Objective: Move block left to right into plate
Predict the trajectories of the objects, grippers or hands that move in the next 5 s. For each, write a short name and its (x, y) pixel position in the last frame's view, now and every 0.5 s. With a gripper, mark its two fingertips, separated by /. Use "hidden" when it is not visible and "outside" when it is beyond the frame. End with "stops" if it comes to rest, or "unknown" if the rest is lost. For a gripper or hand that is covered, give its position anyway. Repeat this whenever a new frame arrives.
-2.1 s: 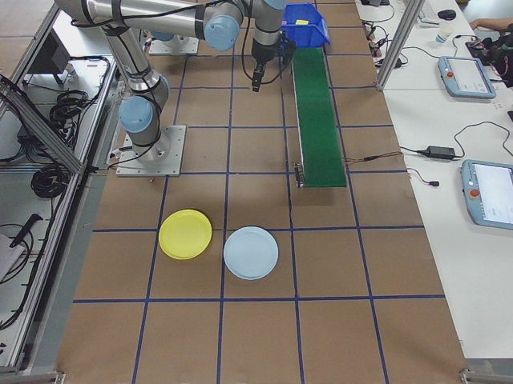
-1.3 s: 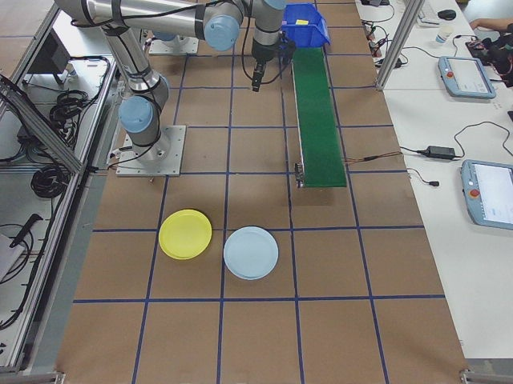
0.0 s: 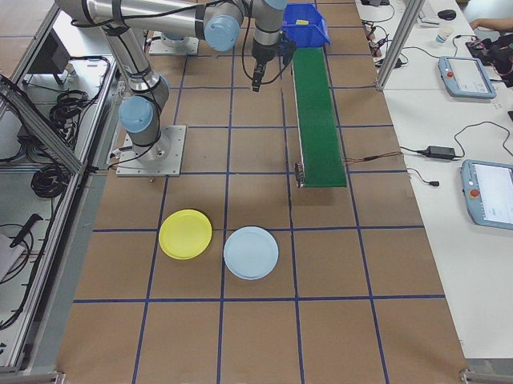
robot's left gripper: outside outside/(290, 2) (287, 0)/(287, 11) (282, 8)/(283, 18) (284, 14)/(284, 24) (286, 19)/(286, 29) (286, 20)/(286, 30) (285, 21)/(285, 29) (284, 26)/(284, 29) (289, 13)/(289, 17) outside

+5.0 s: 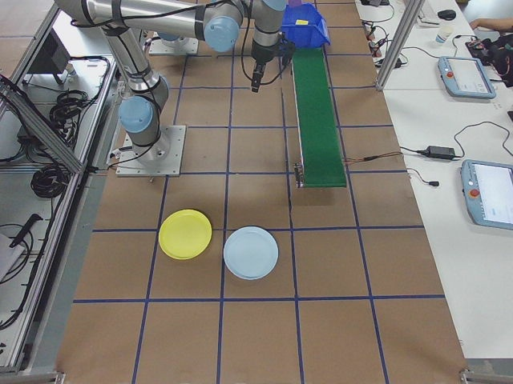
purple block: (294, 2) (297, 12) (301, 28) (305, 43) (307, 49) (308, 55) (309, 61) (309, 65) hidden hidden hidden
robot's left gripper: outside (300, 9)/(301, 12) (305, 30)/(306, 33) (305, 35)/(310, 42) (309, 24)/(313, 32) (313, 0)/(316, 10) outside/(312, 9) (304, 8)/(305, 19) (301, 14)/(301, 24) (302, 17)/(301, 27) (303, 22)/(301, 30)
robot's right gripper: (261, 74)/(256, 91) (261, 74)/(256, 91) (261, 74)/(256, 91) (261, 74)/(256, 91) (261, 74)/(256, 92) (266, 73)/(261, 91) (279, 74)/(274, 93) (295, 84)/(288, 105) (313, 98)/(307, 120) (316, 106)/(311, 128) (318, 111)/(314, 132)

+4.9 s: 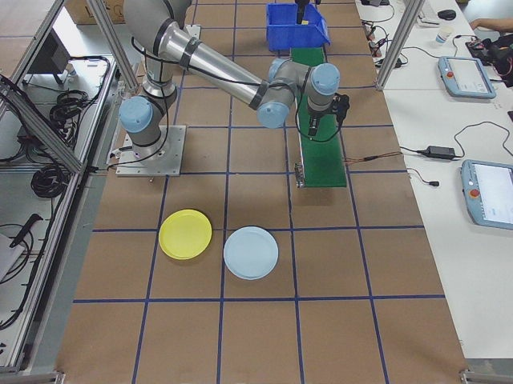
purple block: hidden hidden hidden hidden hidden hidden (313, 109) (314, 113) (315, 117) (316, 121) (318, 125)
yellow block: (302, 25) (303, 23) (305, 24) (309, 30) (313, 36) (315, 44) (315, 54) (316, 59) (316, 62) (317, 66) (317, 71)
robot's left gripper: (303, 20)/(301, 30) (304, 26)/(303, 31) (309, 12)/(308, 17) outside/(314, 3) (317, 22)/(315, 28) (315, 35)/(314, 44) (301, 11)/(300, 22) outside outside outside outside
robot's right gripper: (317, 110)/(312, 132) (320, 112)/(316, 133) (319, 113)/(315, 135) (319, 113)/(315, 134) (318, 113)/(314, 134) (319, 114)/(315, 135) (321, 113)/(317, 135) (324, 113)/(321, 134) (325, 110)/(325, 132) (320, 106)/(321, 127) (314, 111)/(315, 132)

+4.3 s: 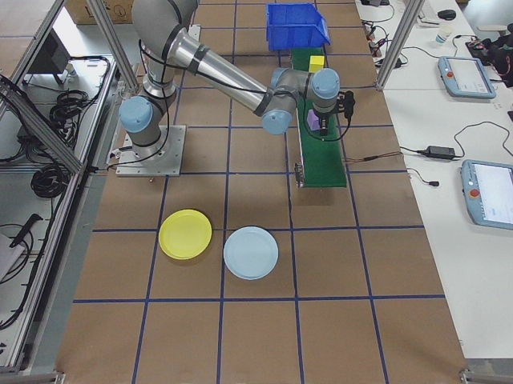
purple block: (315, 120) (317, 124) (319, 128) (322, 133) (325, 140) (328, 146) (330, 153) (332, 159) (311, 185) (282, 219) (257, 246)
yellow block: (317, 65) (317, 69) (318, 74) (319, 79) (320, 84) (321, 90) (322, 96) (323, 102) (323, 108) (324, 115) (325, 122)
robot's right gripper: (323, 106)/(322, 128) (317, 108)/(317, 129) (311, 125)/(311, 133) (315, 131)/(315, 135) (312, 131)/(309, 149) (328, 133)/(321, 153) (335, 138)/(326, 155) (331, 158)/(328, 163) (321, 173)/(320, 178) (277, 218)/(275, 225) (258, 234)/(251, 258)

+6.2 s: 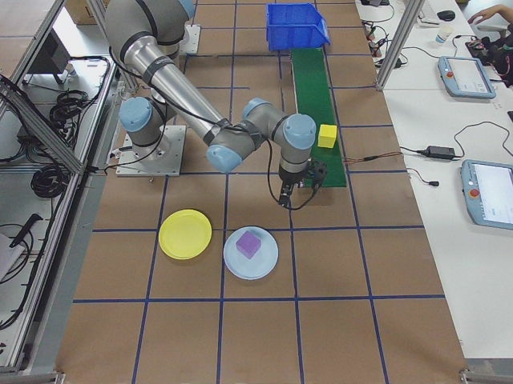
yellow block: (327, 136) (329, 144) (331, 151) (333, 159) (331, 166) (316, 176) (265, 194) (214, 212) (206, 217) (197, 222) (193, 225)
robot's right gripper: (297, 174)/(291, 196) (324, 143)/(319, 165) (327, 139)/(322, 160) (330, 146)/(325, 167) (328, 163)/(327, 167) (306, 188)/(305, 192) (243, 209)/(241, 214) (203, 205)/(198, 212) (196, 210)/(180, 231) (212, 197)/(196, 216) (240, 143)/(226, 160)

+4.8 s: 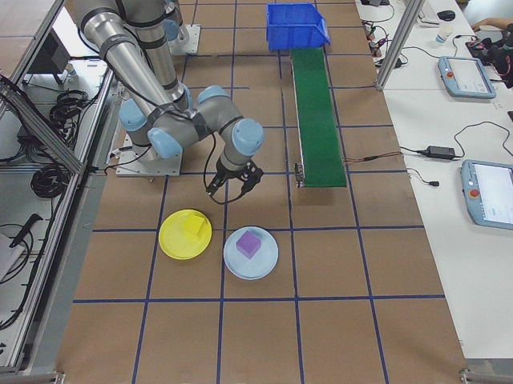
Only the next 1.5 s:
robot's right gripper: (228, 172)/(213, 190) (249, 114)/(239, 130) (274, 66)/(268, 82) (280, 57)/(274, 74)

